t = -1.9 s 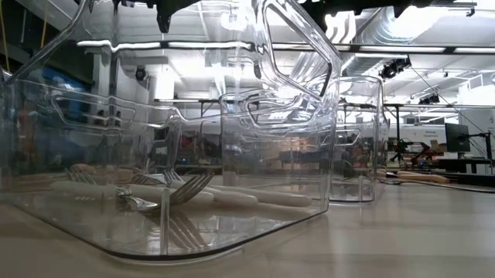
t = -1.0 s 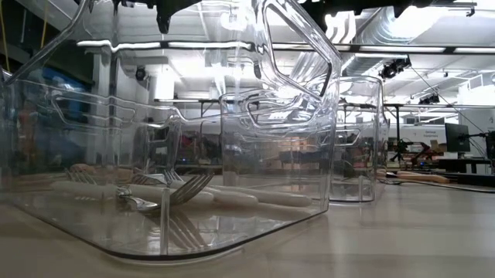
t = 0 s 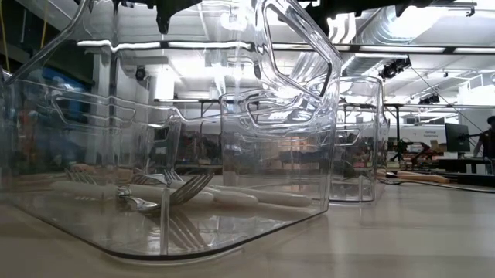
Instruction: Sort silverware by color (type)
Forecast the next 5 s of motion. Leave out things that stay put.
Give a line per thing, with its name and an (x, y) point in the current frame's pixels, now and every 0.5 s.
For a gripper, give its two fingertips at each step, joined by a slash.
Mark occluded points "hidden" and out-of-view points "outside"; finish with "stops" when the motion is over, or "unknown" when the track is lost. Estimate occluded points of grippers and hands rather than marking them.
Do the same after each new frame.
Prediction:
wooden-handled utensil: (101, 171) (101, 171) (101, 171) (101, 171) (101, 171) (101, 171) (101, 171) (101, 171) (101, 171) (111, 154) (133, 114)
robot's left gripper: outside outside outside outside (147, 91)/(157, 88) (100, 133)/(114, 134) (90, 145)/(105, 146) (87, 155)/(102, 156) (88, 159)/(95, 160) (91, 158)/(94, 158) (142, 101)/(144, 100)

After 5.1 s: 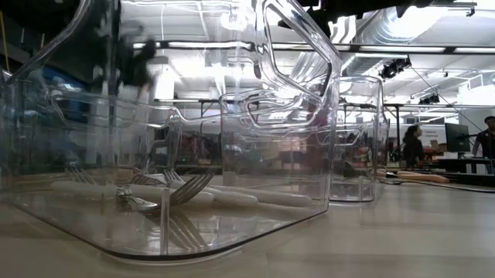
wooden-handled utensil: (139, 97) (163, 15) hidden hidden (206, 4) (219, 6) (219, 6) hidden (298, 30) (300, 29) (309, 65)
robot's left gripper: (154, 78)/(156, 77) outside outside outside outside outside outside outside outside outside outside
robot's right gripper: (276, 8)/(279, 24) (276, 6)/(278, 23) outside/(276, 4) outside outside/(253, 6) outside outside outside (306, 3)/(306, 4) (307, 9)/(307, 10) (304, 76)/(305, 77)

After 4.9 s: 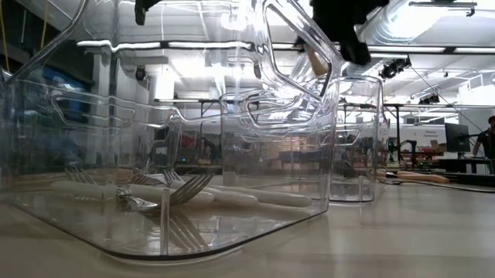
wooden-handled utensil: (308, 54) (311, 96) (304, 122) (301, 143) (307, 158) (310, 172) (302, 183) (299, 185) stops
robot's right gripper: (298, 50)/(298, 51) (303, 94)/(305, 95) (303, 106)/(305, 107) (298, 135)/(300, 136) (304, 147)/(306, 148) (309, 160)/(311, 161) (307, 159)/(314, 162) (303, 156)/(318, 162) (319, 74)/(328, 85) outside outside

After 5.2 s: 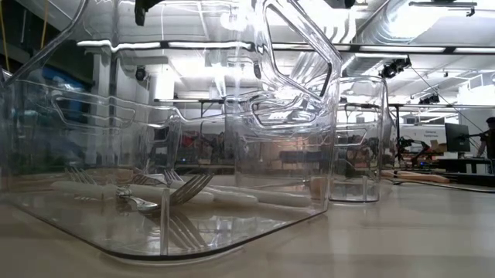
robot's right gripper: outside outside (359, 98)/(369, 100) (381, 151)/(391, 150) (394, 172)/(404, 169) (398, 177)/(408, 173) (401, 177)/(410, 174) (401, 176)/(410, 172) (400, 177)/(409, 173) (405, 177)/(413, 173) (406, 176)/(414, 174)

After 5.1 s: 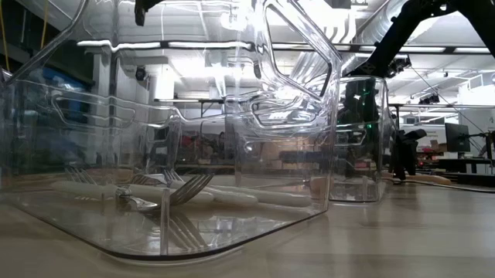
wooden-handled spoon: (411, 178) (399, 178) (399, 178) (398, 178) (394, 175) (374, 148) (336, 89) hidden hidden (311, 32) (322, 89)
robot's right gripper: (406, 176)/(414, 173) (395, 173)/(404, 172) (389, 178)/(399, 177) (390, 179)/(394, 178) (390, 179)/(390, 179) (385, 155)/(385, 155) (343, 85)/(343, 85) outside outside (299, 5)/(299, 5) (317, 93)/(317, 93)

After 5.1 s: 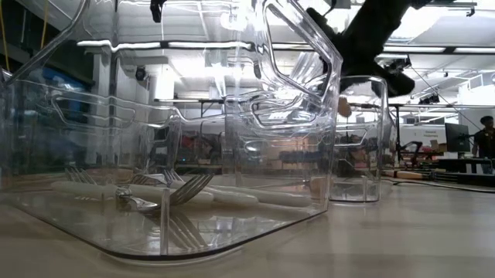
wooden-handled utensil: (299, 185) (299, 185) (309, 183) (308, 178) (308, 178) (311, 183) stops
wooden-handled spoon: (325, 103) (316, 141) (322, 164) (320, 164) (340, 177) (346, 182) stops
clear plastic bin: (306, 139) (306, 139) (320, 137) (324, 133) (324, 134) (320, 138) stops
robot's left gripper: outside outside outside outside outside outside outside outside outside outside (171, 36)/(178, 30)
robot's right gripper: (318, 104)/(319, 104) (315, 134)/(316, 135) (318, 153)/(322, 155) (317, 153)/(322, 155) (314, 152)/(326, 157) (318, 125)/(335, 133) (315, 23)/(321, 34) outside outside outside outside

